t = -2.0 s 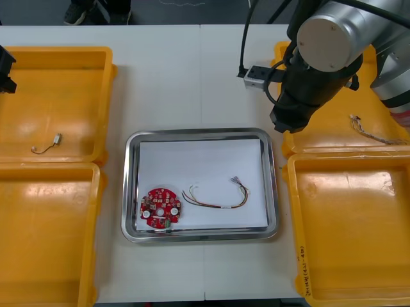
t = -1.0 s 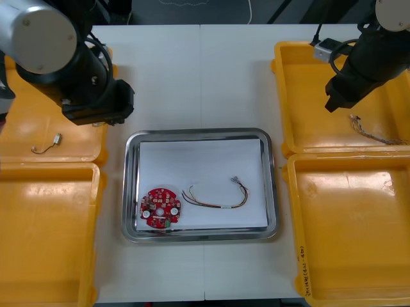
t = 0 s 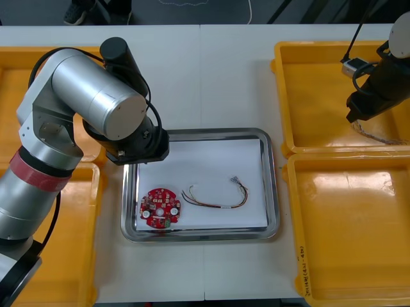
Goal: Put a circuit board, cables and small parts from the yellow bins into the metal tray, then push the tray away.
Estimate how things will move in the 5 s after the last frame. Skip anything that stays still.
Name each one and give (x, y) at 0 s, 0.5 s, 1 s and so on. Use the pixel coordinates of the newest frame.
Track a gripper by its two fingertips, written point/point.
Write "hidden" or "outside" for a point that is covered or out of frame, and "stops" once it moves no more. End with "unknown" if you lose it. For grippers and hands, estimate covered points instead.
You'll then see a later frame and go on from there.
grey twisted cable: (375, 134) (375, 134) (375, 134) (375, 134) (375, 134) (373, 133) (365, 122) (351, 119) (342, 118) stops
left gripper: (154, 155)/(149, 157) (162, 157)/(157, 159) (162, 163)/(157, 164) (163, 167)/(156, 169) (168, 167)/(151, 170) (165, 143)/(144, 149) (137, 123)/(111, 129) (90, 108)/(62, 114) (49, 101)/(19, 106) (31, 108)/(4, 109) (36, 117)/(12, 115)
right gripper: (348, 122)/(364, 120) (352, 123)/(366, 123) (352, 125)/(366, 126) (354, 131)/(366, 132) (360, 130)/(363, 132) (358, 127)/(361, 129) (350, 114)/(354, 116) (337, 114)/(340, 116) (325, 113)/(333, 116) (324, 117)/(339, 120) (333, 123)/(350, 125)

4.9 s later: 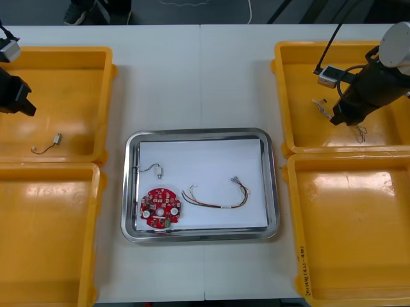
small white part with short wire: (50, 143) (50, 143) (50, 143) (50, 143) (49, 144) (48, 144) (42, 140) (17, 118) (3, 95) (2, 89) (24, 94)
grey twisted cable: (341, 120) (341, 120) (341, 120) (341, 120) (341, 120) (342, 121) (341, 119) (334, 107) (321, 104) (304, 106) (268, 120)
left gripper: (33, 115)/(10, 113) (45, 124)/(20, 123) (58, 130)/(35, 129) (65, 136)/(44, 136) (63, 137)/(47, 136) (60, 137)/(50, 137) (53, 133)/(47, 133) (28, 112)/(22, 111) (12, 90)/(5, 90) (10, 85)/(4, 85) (33, 87)/(27, 87)
right gripper: (332, 123)/(349, 125) (334, 123)/(351, 125) (334, 126)/(351, 129) (334, 129)/(350, 132) (337, 127)/(348, 130) (340, 125)/(347, 128) (341, 121)/(345, 124) (335, 108)/(338, 110) (324, 104)/(327, 106) (306, 107)/(309, 109) (271, 123)/(275, 125)

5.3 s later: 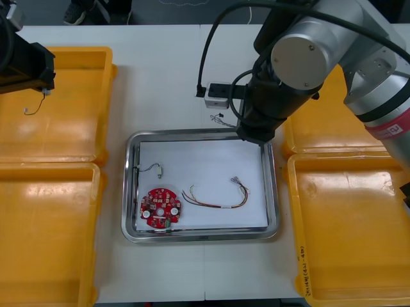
small white part with short wire: (40, 98) (58, 104) (60, 105) (62, 105) (64, 105) (66, 105) (68, 105) (82, 110) (99, 116) (124, 134) (149, 155)
grey twisted cable: (244, 130) (226, 149) (222, 155) (219, 161) (217, 164) stops
left gripper: (50, 89)/(44, 89) (69, 95)/(63, 95) (72, 96)/(65, 96) (74, 97)/(67, 97) (76, 97)/(69, 97) (78, 97)/(71, 97) (79, 97)/(72, 97) (93, 101)/(86, 101) (109, 106)/(103, 106) (134, 125)/(128, 125) (159, 147)/(153, 146)
right gripper: (249, 134)/(252, 136) (229, 156)/(233, 157) (226, 162)/(230, 163) (223, 167)/(227, 168) (221, 170)/(231, 171) (220, 171)/(238, 173) (231, 157)/(250, 161) (262, 156)/(283, 159) (295, 157)/(318, 160) (335, 159)/(359, 163) (374, 164)/(400, 168)

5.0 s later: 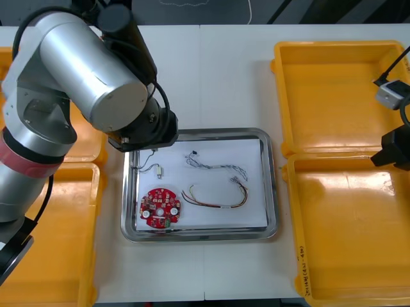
small white part with short wire: (149, 153) (158, 164) (163, 166) (162, 170) stops
left gripper: (159, 146)/(153, 145) (168, 157)/(162, 156) (171, 159)/(165, 158) (169, 164)/(163, 164) (172, 166)/(158, 167) (172, 153)/(153, 155) (162, 135)/(140, 138) (100, 111)/(74, 116) (46, 108)/(24, 112) (11, 128)/(0, 132) (7, 163)/(0, 168)
right gripper: (373, 162)/(398, 167) (383, 174)/(408, 179) (385, 176)/(409, 181) (385, 178)/(409, 183) stops

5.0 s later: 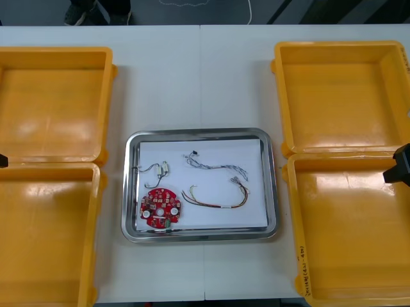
left gripper: (7, 165)/(0, 171) (3, 178)/(0, 184) (1, 186)/(0, 191) (1, 189)/(0, 195) stops
right gripper: (384, 180)/(409, 185) (381, 182)/(408, 188) (359, 184)/(385, 190) (328, 187)/(355, 194) (296, 191)/(323, 199) (258, 200)/(285, 208) (226, 218)/(251, 224) (209, 230)/(232, 235) (198, 236)/(220, 241) (193, 241)/(214, 244) (192, 242)/(212, 245)

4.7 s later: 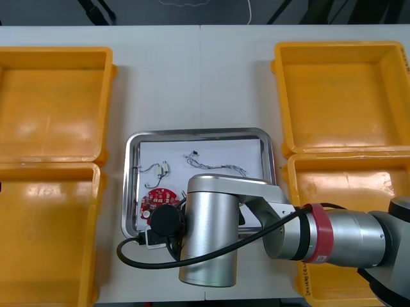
small white part with short wire: (152, 169) (152, 169) (147, 167) (147, 163) (153, 146) (160, 125) (160, 110) (161, 96) (161, 82) (159, 73) (159, 64)
small white part with short wire: (161, 173) (160, 172) (156, 170) (156, 167) (162, 150) (167, 129) (168, 114) (169, 99) (169, 86) (167, 76) (167, 68)
grey twisted cable: (216, 166) (215, 165) (209, 158) (209, 156) (215, 142) (220, 126) (219, 110) (218, 95) (217, 81) (215, 72) (215, 64)
metal tray lined with white paper: (200, 185) (199, 184) (195, 177) (195, 174) (200, 159) (202, 140) (202, 124) (202, 107) (202, 93) (200, 83) (200, 75)
red circuit board: (160, 208) (160, 207) (158, 205) (157, 201) (161, 182) (163, 158) (164, 142) (165, 126) (165, 112) (163, 101) (164, 92)
red, black and yellow cable: (217, 198) (217, 196) (213, 189) (213, 186) (216, 171) (218, 152) (217, 135) (217, 119) (216, 104) (214, 93) (214, 85)
right gripper: (192, 242)/(212, 246) (193, 241)/(210, 243) (199, 235)/(203, 235) (199, 231)/(203, 232) (199, 211)/(203, 212) (195, 189)/(199, 189) (196, 170)/(200, 171) (196, 152)/(200, 153) (198, 136)/(202, 137) (199, 125)/(203, 125) (199, 117)/(203, 117)

